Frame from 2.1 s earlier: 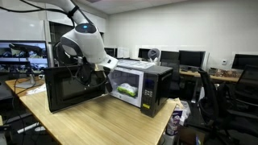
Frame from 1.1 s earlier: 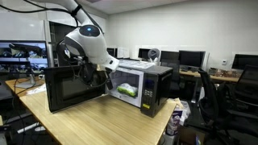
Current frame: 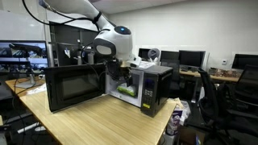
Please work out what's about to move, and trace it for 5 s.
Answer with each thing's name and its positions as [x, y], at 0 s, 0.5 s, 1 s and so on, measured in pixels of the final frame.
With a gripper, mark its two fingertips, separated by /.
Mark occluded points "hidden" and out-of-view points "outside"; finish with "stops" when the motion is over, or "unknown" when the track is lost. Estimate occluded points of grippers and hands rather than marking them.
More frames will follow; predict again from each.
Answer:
gripper: [128, 86]/[122, 77] [128, 86]/[122, 78] [123, 90]/[117, 81] [122, 92]/[117, 83] [122, 92]/[116, 83] [122, 92]/[116, 83] [122, 92]/[116, 83] [116, 100]/[110, 91] [105, 107]/[99, 97] [105, 106]/[100, 96] [111, 100]/[105, 90]

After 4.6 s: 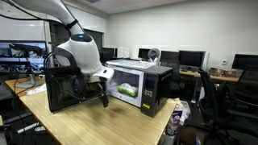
gripper: [105, 106]/[100, 96] [112, 98]/[106, 89] [111, 99]/[104, 90] [111, 100]/[104, 90] [111, 99]/[105, 89] [110, 91]/[106, 79] [111, 91]/[107, 80] [115, 94]/[111, 82] [120, 89]/[115, 77] [127, 85]/[121, 75] [119, 94]/[114, 84]

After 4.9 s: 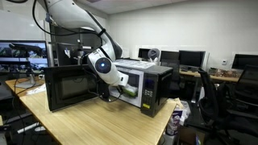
green and silver snack bag: [127, 89] [128, 89] [128, 89] [129, 89] [129, 90] [128, 90] [127, 90] [123, 90] [119, 89] [115, 93] [112, 101]
gripper: [121, 91]/[116, 82] [124, 91]/[118, 82] [124, 91]/[118, 83] [123, 91]/[119, 84] [122, 90]/[121, 88] [121, 90]/[121, 90] [117, 91]/[117, 91] [111, 92]/[111, 92] [108, 89]/[108, 89] [107, 77]/[106, 77] [108, 72]/[105, 70]

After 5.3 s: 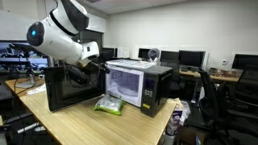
gripper: [109, 72]/[104, 70] [104, 85]/[94, 78] [107, 88]/[97, 83] [109, 92]/[97, 88] [108, 96]/[95, 92] [111, 96]/[98, 94] [111, 97]/[97, 96] [111, 101]/[98, 100] stops

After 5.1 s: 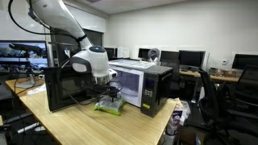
green and silver snack bag: [110, 105] [110, 105] [112, 104] [111, 106] [108, 108] [103, 107] [102, 100] [100, 88] [99, 76] [101, 57] [106, 39]
gripper: [112, 101]/[99, 101] [110, 101]/[102, 101] [110, 100]/[107, 100] [110, 99]/[109, 100] [106, 101]/[106, 101] [101, 99]/[101, 99] [100, 94]/[100, 94] [98, 84]/[98, 83] [98, 68]/[98, 68] [100, 50]/[99, 50] [103, 33]/[103, 33]

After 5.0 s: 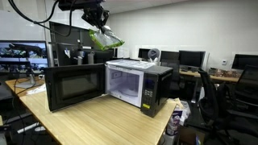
green and silver snack bag: [106, 39] [112, 38] [119, 37] [124, 40] [129, 50] [132, 59] stops
gripper: [103, 33]/[103, 33] [110, 27]/[110, 27] [117, 30]/[117, 30] [122, 35]/[122, 35] [128, 46]/[128, 46] [132, 54]/[130, 54] [135, 57]/[127, 56] [130, 51]/[118, 50] [112, 55]/[99, 54] [99, 60]/[85, 60] [92, 61]/[78, 62]

